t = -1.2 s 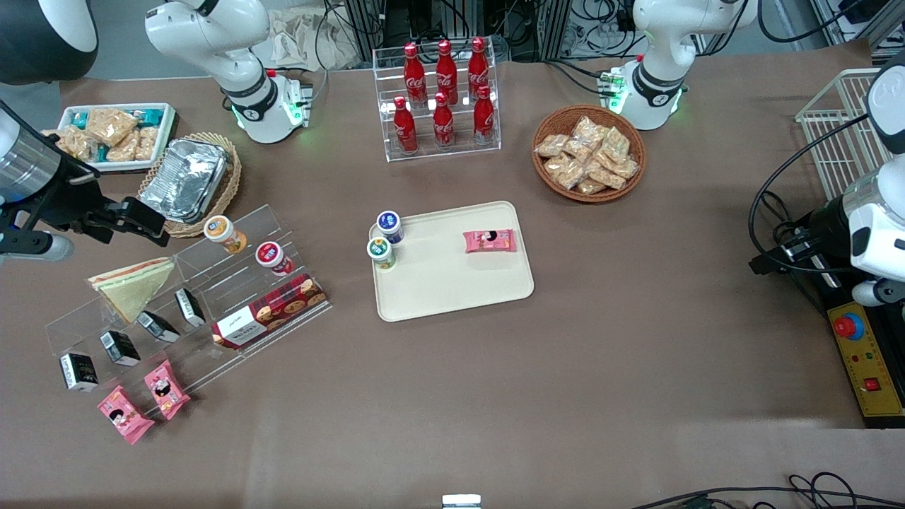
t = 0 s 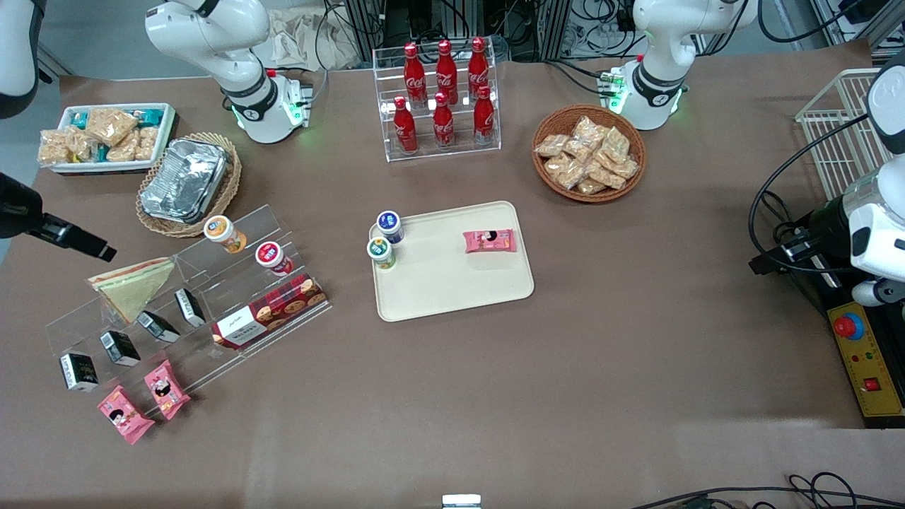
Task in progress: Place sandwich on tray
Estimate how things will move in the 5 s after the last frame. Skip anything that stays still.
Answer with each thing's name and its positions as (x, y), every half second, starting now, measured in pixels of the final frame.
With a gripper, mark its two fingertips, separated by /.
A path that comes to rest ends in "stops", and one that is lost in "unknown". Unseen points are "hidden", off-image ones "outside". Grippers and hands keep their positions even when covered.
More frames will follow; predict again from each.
wrapped triangular sandwich: (131, 286) (131, 286) (131, 286) (131, 286) (131, 286) (131, 286) (131, 286) (130, 271) (129, 255) (129, 240) (206, 231)
gripper: (70, 239)/(113, 256) (71, 237)/(98, 271) (70, 252)/(93, 286) (69, 261)/(95, 290) (84, 276)/(116, 297) (80, 279)/(114, 297) (83, 281)/(114, 300) (101, 291)/(126, 306) (113, 292)/(124, 299) (109, 251)/(117, 254) (151, 206)/(158, 211)

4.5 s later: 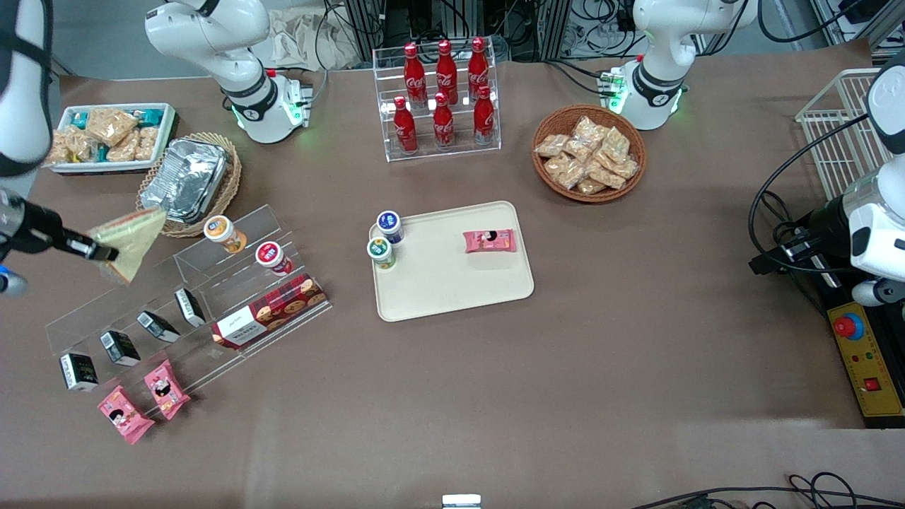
wrapped triangular sandwich: (127, 240) (204, 231) (280, 222) (354, 222) (413, 244) (445, 253) (452, 264) (453, 273) (454, 282) stops
gripper: (109, 253)/(117, 256) (148, 207)/(155, 211) (235, 204)/(241, 210) (335, 225)/(339, 232) (391, 249)/(392, 257) (430, 249)/(432, 256) (433, 262)/(435, 270) (437, 278)/(439, 289) (433, 271)/(437, 303) (420, 258)/(434, 292) (333, 230)/(368, 258)

